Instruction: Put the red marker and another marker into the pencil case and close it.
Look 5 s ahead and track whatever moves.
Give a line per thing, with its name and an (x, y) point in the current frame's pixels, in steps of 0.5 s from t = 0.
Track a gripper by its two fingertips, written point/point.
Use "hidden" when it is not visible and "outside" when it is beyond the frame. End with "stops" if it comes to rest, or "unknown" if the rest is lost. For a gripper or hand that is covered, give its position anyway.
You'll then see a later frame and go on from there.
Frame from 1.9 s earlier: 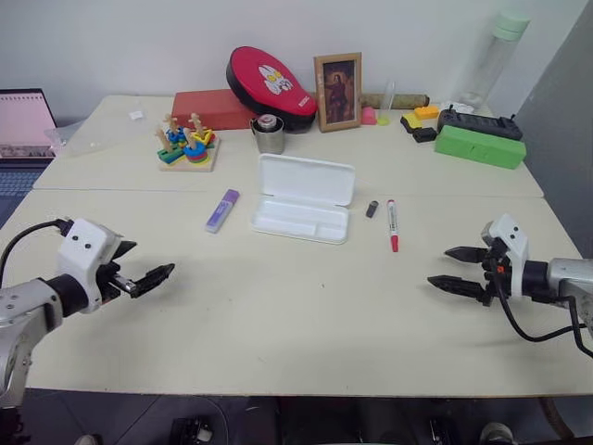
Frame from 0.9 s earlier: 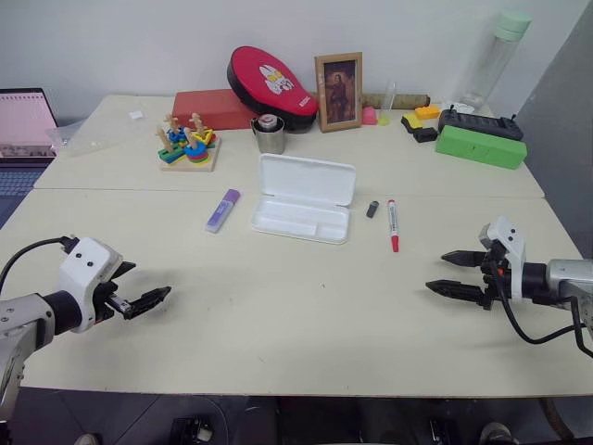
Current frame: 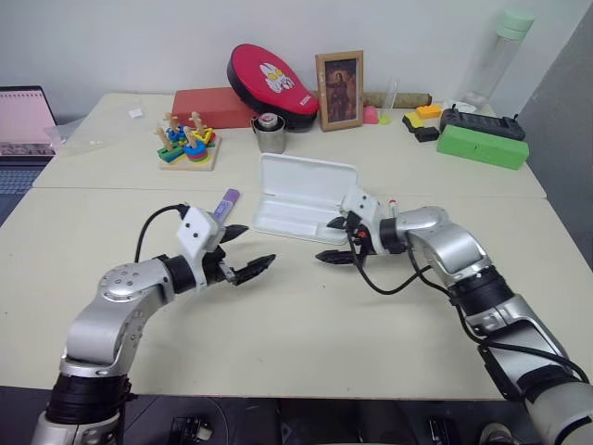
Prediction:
white hinged pencil case: (304, 199) (305, 200) (298, 210) (282, 253) (279, 257) (280, 253) (281, 252) (281, 252) (281, 252) (274, 255) (281, 252)
red and white marker: (393, 225) (393, 225) (393, 225) (393, 225) (393, 225) (393, 225) (393, 225) (394, 224) (397, 223) (372, 139) (262, 257)
small dark gray eraser: hidden (372, 209) (372, 209) (372, 209) (372, 209) (372, 209) (372, 209) (368, 210) (359, 212) (335, 216) (345, 215)
left gripper: (249, 227)/(276, 255) (265, 219)/(294, 246) (265, 215)/(294, 242) (259, 242)/(286, 271) (260, 244)/(287, 274) (263, 241)/(289, 272) (309, 228)/(334, 263) (342, 217)/(368, 255) (350, 201)/(377, 239) (302, 169)/(335, 203) (190, 273)/(226, 298)
right gripper: (326, 225)/(315, 256) (322, 235)/(317, 251) (316, 248)/(313, 256) (311, 290)/(309, 297) (306, 295)/(305, 301) (305, 279)/(304, 297) (377, 225)/(358, 248) (406, 222)/(386, 240) (400, 234)/(393, 246) (385, 152)/(375, 159) (284, 252)/(283, 265)

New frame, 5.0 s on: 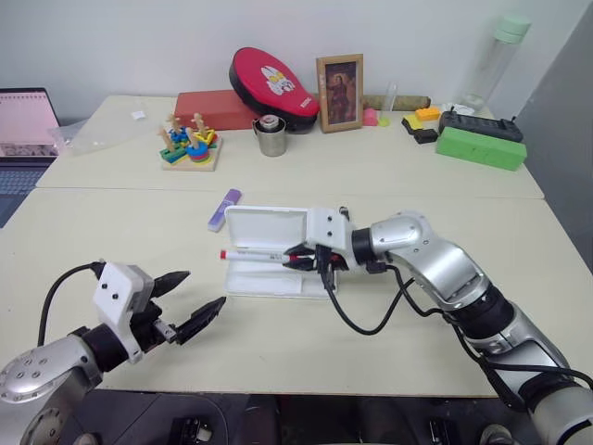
red and white marker: (262, 257) (266, 265) (275, 264) (278, 267) stops
purple highlighter: (223, 210) (223, 210) (223, 210) (223, 210) (223, 210) (221, 210) (227, 170) (233, 130) (259, 266) (262, 283) (263, 283)
left gripper: (190, 273)/(226, 298) (187, 272)/(225, 298) (147, 212)/(193, 229) (152, 194)/(195, 204) (182, 202)/(214, 211) (208, 217)/(226, 226) (210, 180)/(229, 191) (212, 144)/(233, 157) (243, 261)/(249, 281) (249, 274)/(249, 294) (262, 255)/(265, 284)
right gripper: (284, 252)/(283, 265) (284, 260)/(284, 270) (280, 227)/(275, 263) (281, 156)/(264, 198) (286, 112)/(261, 152) (291, 108)/(264, 148) (318, 136)/(301, 180) (346, 164)/(337, 211) (340, 226)/(335, 273) (338, 236)/(332, 283) (346, 219)/(335, 262)

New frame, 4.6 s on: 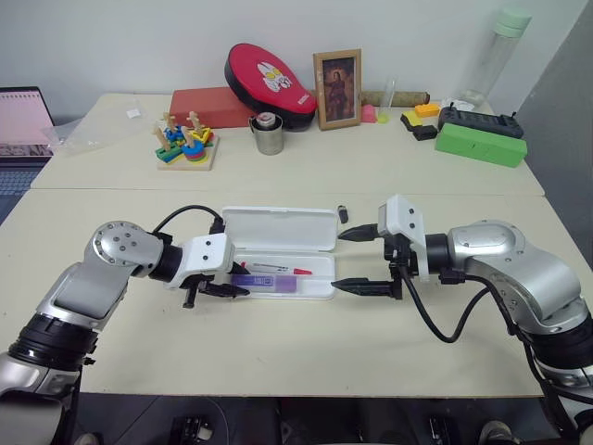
small dark gray eraser: (343, 214) (343, 214) (343, 214) (342, 214) (341, 215) (343, 214) (340, 229) (313, 279) (314, 285) stops
left gripper: (250, 273)/(250, 293) (265, 250)/(268, 281) (279, 227)/(286, 269) (273, 191)/(293, 228) (262, 176)/(288, 209) (259, 168)/(288, 199) (264, 185)/(288, 220) (270, 236)/(279, 282) (271, 238)/(280, 284) (273, 241)/(284, 287) (205, 214)/(237, 248)
right gripper: (337, 236)/(331, 284) (348, 215)/(336, 257) (359, 193)/(341, 230) (368, 191)/(349, 213) (349, 204)/(339, 218) (344, 209)/(338, 216) (340, 224)/(336, 230) (313, 274)/(312, 283) (315, 276)/(310, 288) (317, 261)/(309, 300) (305, 156)/(294, 173)

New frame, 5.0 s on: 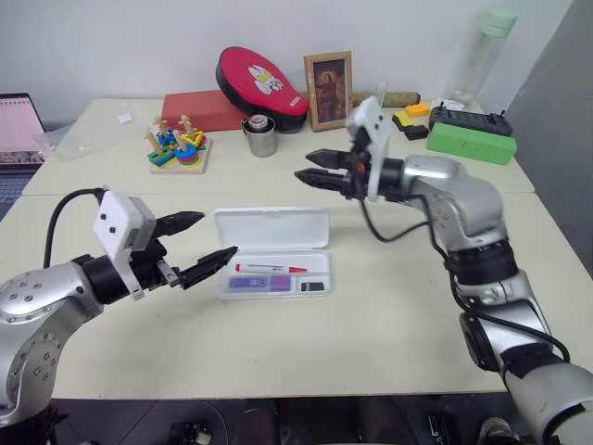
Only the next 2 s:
white hinged pencil case: (273, 252) (274, 263) (275, 274) stops
left gripper: (205, 214)/(237, 248) (198, 221)/(233, 254) (192, 228)/(228, 261) (206, 227)/(238, 261) (148, 208)/(189, 225)
right gripper: (305, 156)/(294, 173) (293, 209)/(286, 221) (282, 262)/(279, 268) (287, 272)/(285, 277) (359, 194)/(348, 213)

